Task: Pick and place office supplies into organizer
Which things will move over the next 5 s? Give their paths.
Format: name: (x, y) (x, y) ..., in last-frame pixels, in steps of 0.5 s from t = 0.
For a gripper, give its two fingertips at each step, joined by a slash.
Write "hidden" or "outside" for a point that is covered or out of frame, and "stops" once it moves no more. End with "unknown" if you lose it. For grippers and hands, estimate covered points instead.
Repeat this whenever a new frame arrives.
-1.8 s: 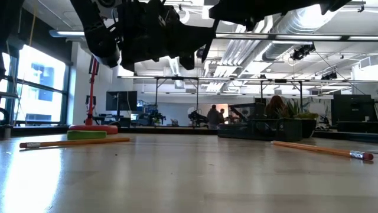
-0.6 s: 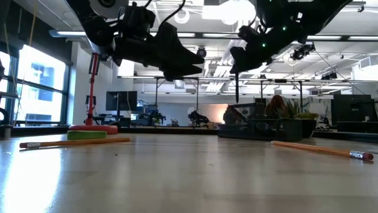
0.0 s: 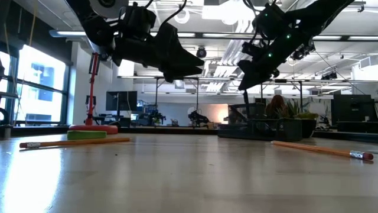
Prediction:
black pen: (246, 101) (246, 109) (240, 117) stops
robot's left gripper: (201, 69)/(202, 63) (200, 70)/(202, 65) (200, 72)/(201, 66) (199, 73)/(201, 67) (189, 84)/(192, 80) (136, 101)/(136, 101) (94, 115)/(92, 119) outside outside outside outside
robot's right gripper: (239, 89)/(242, 89) (239, 87)/(246, 86) (237, 106)/(242, 105) (233, 70)/(237, 72) (261, 89)/(263, 91) (261, 74)/(263, 75) (248, 80)/(250, 78) (233, 70)/(234, 68) (224, 68)/(225, 68) (220, 65)/(220, 65) (218, 63)/(218, 64)

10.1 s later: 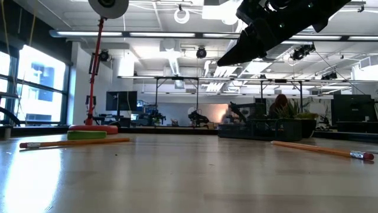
robot's left gripper: outside outside outside outside outside outside (127, 84)/(126, 87) (203, 70)/(204, 71) (220, 63)/(222, 63) (236, 84)/(237, 84) (238, 93)/(239, 93)
robot's right gripper: (218, 63)/(218, 64) (218, 63)/(218, 64) (218, 63)/(218, 64) (217, 63)/(217, 64) (216, 61)/(216, 62) (216, 60)/(216, 61) (224, 69)/(224, 70) (252, 65)/(252, 68) (258, 61)/(258, 67) (265, 58)/(264, 64) (282, 60)/(277, 66)

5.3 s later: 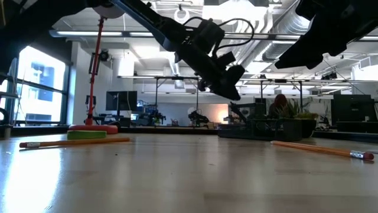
robot's left gripper: (233, 94)/(236, 94) (226, 89)/(234, 90) (218, 57)/(222, 57) (184, 61)/(185, 60) (168, 51)/(168, 48) (153, 44)/(153, 39) (151, 55)/(152, 51) (151, 56)/(152, 52) (151, 59)/(151, 55) (148, 86)/(149, 82) (143, 87)/(145, 83)
robot's right gripper: (280, 59)/(277, 65) (281, 61)/(278, 67) (288, 71)/(282, 76) (284, 64)/(268, 69) (279, 45)/(251, 60) (323, 67)/(263, 87) outside/(287, 125) outside/(302, 96) outside/(312, 101) outside/(320, 153) outside/(286, 162)

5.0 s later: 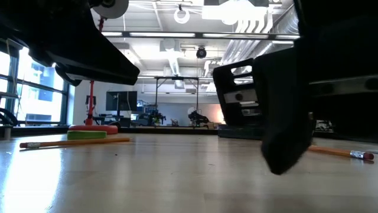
small silver metal bit: hidden hidden hidden hidden hidden hidden hidden (194, 165) (208, 155) (211, 153) (211, 153)
robot's right gripper: outside/(286, 162) (377, 150)/(270, 143) outside outside outside outside outside (204, 158)/(204, 158) (211, 136)/(211, 136) (208, 98)/(205, 98) (209, 137)/(191, 133)

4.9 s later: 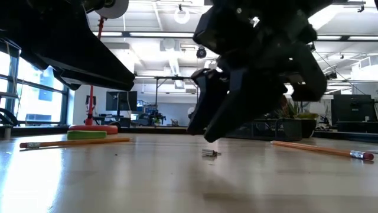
robot's right gripper: (208, 138)/(192, 133) (215, 146)/(203, 144) (208, 138)/(196, 136) (209, 160)/(195, 156) (217, 165)/(204, 163) (227, 171)/(214, 169) (226, 172)/(213, 170) (219, 170)/(214, 169) (216, 124)/(211, 123) (219, 93)/(219, 93) (229, 103)/(230, 103)

